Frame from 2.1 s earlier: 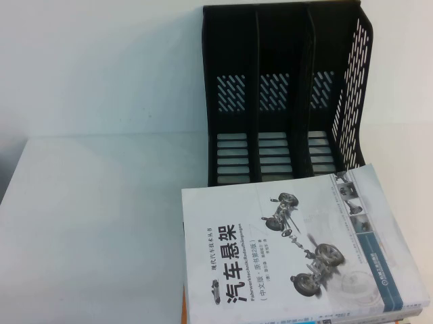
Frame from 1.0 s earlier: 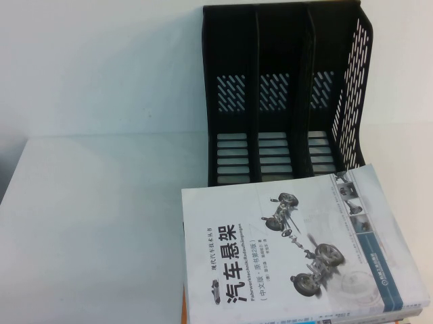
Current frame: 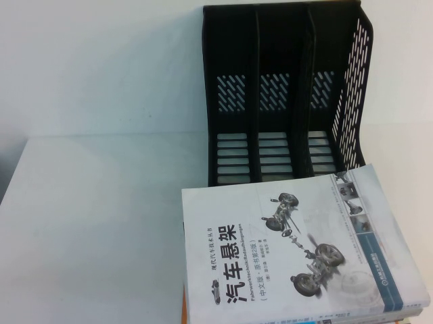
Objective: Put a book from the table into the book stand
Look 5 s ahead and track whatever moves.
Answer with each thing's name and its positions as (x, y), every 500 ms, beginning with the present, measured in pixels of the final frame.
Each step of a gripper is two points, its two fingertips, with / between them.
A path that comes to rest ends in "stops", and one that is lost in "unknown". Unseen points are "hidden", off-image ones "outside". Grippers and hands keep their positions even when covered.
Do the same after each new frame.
white car suspension book: (295, 247) (295, 247) (295, 247) (293, 247) (291, 247) (288, 247) (275, 245) (266, 245) (258, 246) (248, 247) (239, 248)
robot's left gripper: outside outside outside outside (36, 276)/(36, 276) (129, 282)/(129, 282) (130, 262)/(139, 246) (133, 261)/(146, 237) (129, 255)/(142, 229) (122, 257)/(133, 235) (111, 246)/(119, 222)
robot's right gripper: outside outside outside outside outside (426, 255)/(426, 255) (382, 256)/(382, 256) (377, 231)/(377, 231) (362, 240)/(362, 240) (350, 244)/(350, 244) (348, 245)/(348, 245)

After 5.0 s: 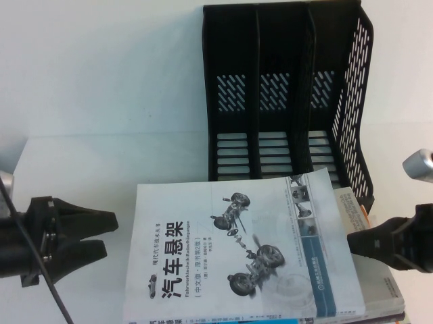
white car suspension book: (239, 248) (221, 249) (215, 245) (203, 217) (177, 154) (197, 89) (274, 41) (297, 75) (302, 93) (306, 101) (312, 103)
robot's left gripper: (111, 246)/(119, 222) (141, 255)/(152, 225) (148, 256)/(157, 235) (162, 251)/(164, 245) (145, 175)/(149, 169) (124, 44)/(129, 37) outside (292, 39)/(301, 35) (290, 60)/(299, 55) (305, 84)/(313, 80) (322, 73)/(349, 62)
robot's right gripper: (348, 245)/(348, 245) (335, 251)/(335, 251) (317, 240)/(317, 240) (318, 238)/(318, 238) (335, 226)/(335, 226) (352, 209)/(352, 209) outside outside outside stops

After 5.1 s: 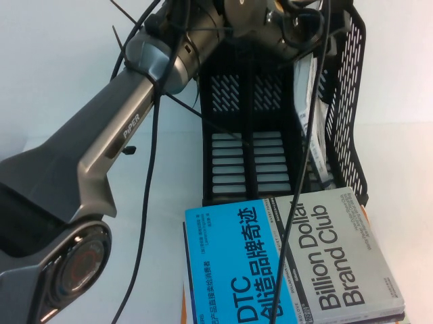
robot's left gripper: (329, 61)/(360, 49) outside outside (69, 22)/(70, 22) (111, 191)/(111, 191) (111, 194)/(111, 194) (81, 207)/(81, 207) (17, 315)/(17, 315) outside outside outside

